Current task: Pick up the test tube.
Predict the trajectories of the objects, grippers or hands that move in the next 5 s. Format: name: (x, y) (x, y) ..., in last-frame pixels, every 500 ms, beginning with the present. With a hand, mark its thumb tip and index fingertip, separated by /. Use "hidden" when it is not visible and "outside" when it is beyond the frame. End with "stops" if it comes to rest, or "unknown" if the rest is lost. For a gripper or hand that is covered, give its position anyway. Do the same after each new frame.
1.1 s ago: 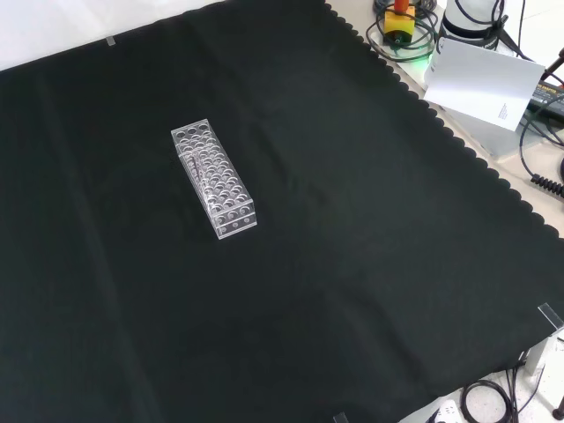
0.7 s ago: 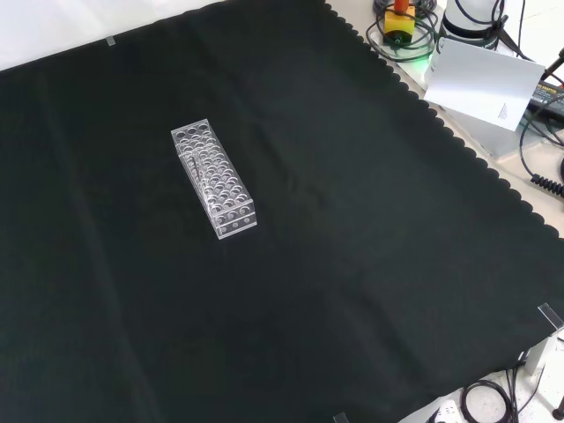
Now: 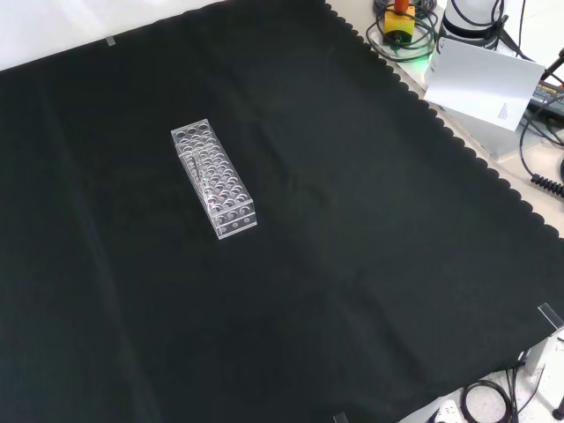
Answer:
white five-fingered robot hand: outside outside (229, 15)/(159, 0) (220, 35)/(146, 22) (204, 68)/(126, 60) (197, 99)/(123, 100) (203, 119)/(137, 128) (208, 132)/(148, 144) (210, 144)/(154, 156) (213, 152)/(167, 161) (218, 158)/(184, 161)

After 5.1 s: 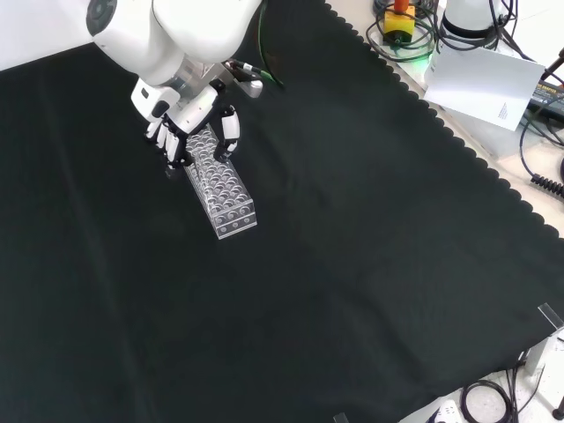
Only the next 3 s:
white five-fingered robot hand: (219, 159)/(188, 161) (215, 158)/(194, 154) (213, 158)/(200, 148) (213, 159)/(202, 149) (212, 161)/(205, 147) (206, 160)/(198, 147) (205, 160)/(197, 148)

